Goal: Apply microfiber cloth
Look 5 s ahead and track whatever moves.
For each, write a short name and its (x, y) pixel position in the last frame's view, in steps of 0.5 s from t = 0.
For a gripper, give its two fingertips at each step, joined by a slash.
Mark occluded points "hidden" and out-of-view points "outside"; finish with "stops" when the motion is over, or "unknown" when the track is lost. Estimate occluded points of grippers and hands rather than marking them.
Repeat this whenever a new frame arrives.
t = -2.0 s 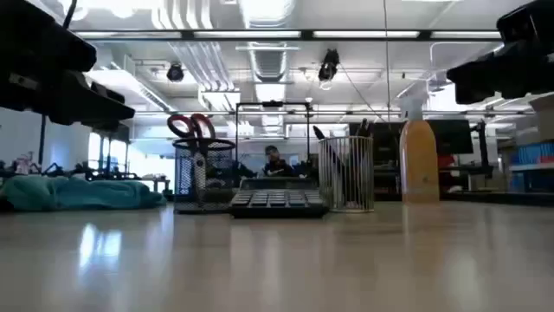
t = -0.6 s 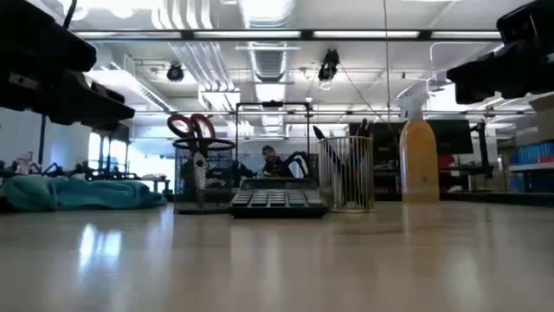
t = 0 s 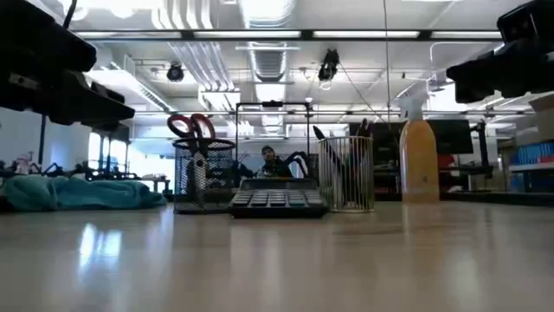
pink smartphone: hidden hidden hidden hidden hidden hidden hidden (535, 222) (534, 222) (486, 222) (378, 224)
left gripper: (134, 113)/(124, 100) (134, 113)/(124, 100) (144, 60)/(122, 102) (149, 54)/(132, 97) (155, 48)/(141, 92) (178, 45)/(159, 83) (270, 60)/(219, 73) (351, 113)/(317, 111) (399, 166)/(389, 162) (384, 185)/(376, 179) (355, 174)/(349, 167)
right gripper: (447, 75)/(458, 101) (443, 85)/(461, 119) (433, 90)/(458, 117) outside outside outside outside (552, 149)/(552, 147) outside outside (507, 157)/(552, 187)

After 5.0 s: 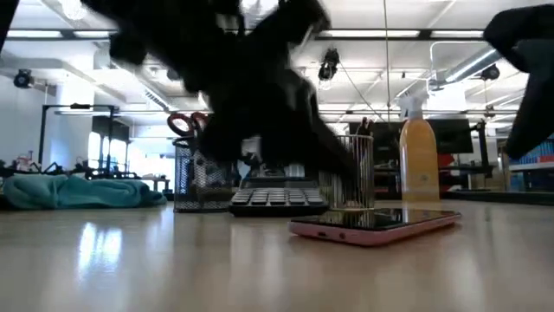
pink smartphone: (378, 224) (377, 224) (372, 217) (369, 179) (395, 165) (366, 126) (343, 114) (317, 97) (298, 60) (300, 32) (318, 16)
left gripper: (357, 175)/(350, 168) (310, 144)/(308, 139) (303, 220)/(313, 214) (288, 222)/(298, 214) (265, 201)/(280, 194) (264, 90)/(273, 109) (288, 96)/(286, 109) (273, 74)/(268, 85) (247, 24)/(242, 30) outside outside
right gripper: (509, 157)/(552, 186) (433, 176)/(476, 209) (384, 191)/(418, 223) (357, 163)/(370, 185) (391, 161)/(395, 177) (351, 121)/(354, 133) (329, 108)/(327, 118) (314, 96)/(310, 104) (291, 66)/(286, 69) (283, 38)/(278, 39) (288, 17)/(283, 18)

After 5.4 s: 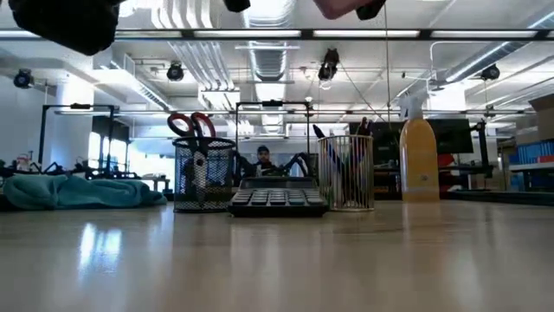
pink smartphone: (333, 3) hidden hidden (298, 0) (259, 6) (254, 19) (255, 26) (254, 28) (255, 24) (263, 33) (281, 48)
orange spray bottle: (418, 154) (418, 154) (418, 154) (418, 154) (418, 154) (418, 154) (418, 154) (418, 153) (437, 137) (458, 121) (484, 111)
left gripper: outside outside outside outside outside (264, 0)/(260, 0) (264, 0)/(260, 0) (264, 0)/(259, 0) (264, 0)/(259, 0) (275, 0)/(269, 4) (296, 1)/(288, 10)
right gripper: (293, 0)/(287, 0) outside outside outside (374, 16)/(384, 26) (394, 63)/(411, 64) (399, 99)/(418, 95) (402, 109)/(419, 104) (421, 87)/(441, 80) (438, 48)/(471, 43) (445, 23)/(486, 21)

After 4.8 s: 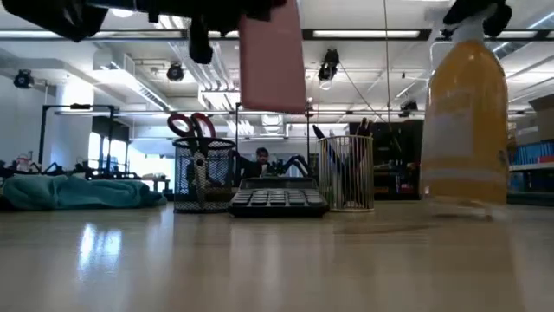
pink smartphone: (271, 45) (297, 52) (291, 54) (286, 55) (312, 61) (347, 52) (356, 39) (364, 27) (372, 14) (374, 11) (376, 8)
orange spray bottle: (466, 116) (511, 102) (518, 104) (525, 106) (525, 106) (525, 106) (522, 107) (519, 108) stops
left gripper: (286, 0)/(279, 9) (313, 3)/(303, 13) (306, 1)/(296, 11) (299, 0)/(290, 9) (322, 0)/(313, 10) (355, 0)/(346, 2) outside outside outside outside outside

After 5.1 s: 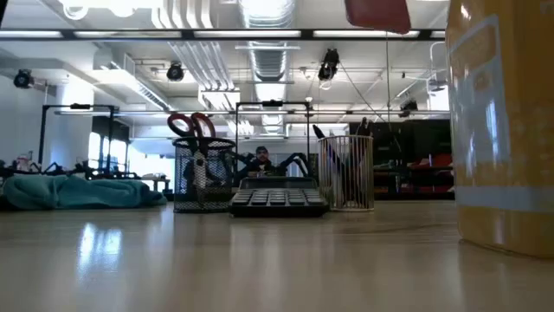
pink smartphone: (377, 7) (376, 9) (379, 7) (358, 3) (345, 4) (327, 6) (287, 12) (260, 22) (255, 28) (258, 29) (260, 29)
orange spray bottle: (516, 109) (516, 109) (516, 109) (516, 109) (507, 107) (479, 100) (500, 102) (525, 106) stops

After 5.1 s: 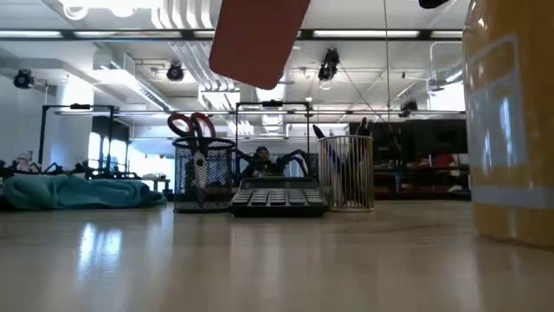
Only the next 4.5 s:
pink smartphone: (261, 29) (278, 23) (304, 49) (318, 60) (338, 59) (361, 55) (374, 48) (376, 47) (377, 46) (383, 42)
orange spray bottle: (525, 106) (525, 106) (525, 106) (525, 106) (543, 104) (540, 90) (541, 99) (535, 105) stops
left gripper: outside (316, 0)/(305, 0) (335, 46)/(325, 61) (348, 65)/(338, 84) (366, 67)/(355, 82) (388, 60)/(377, 76) (399, 51)/(389, 68) (401, 49)/(391, 67) (402, 49)/(392, 66) (409, 44)/(398, 62)

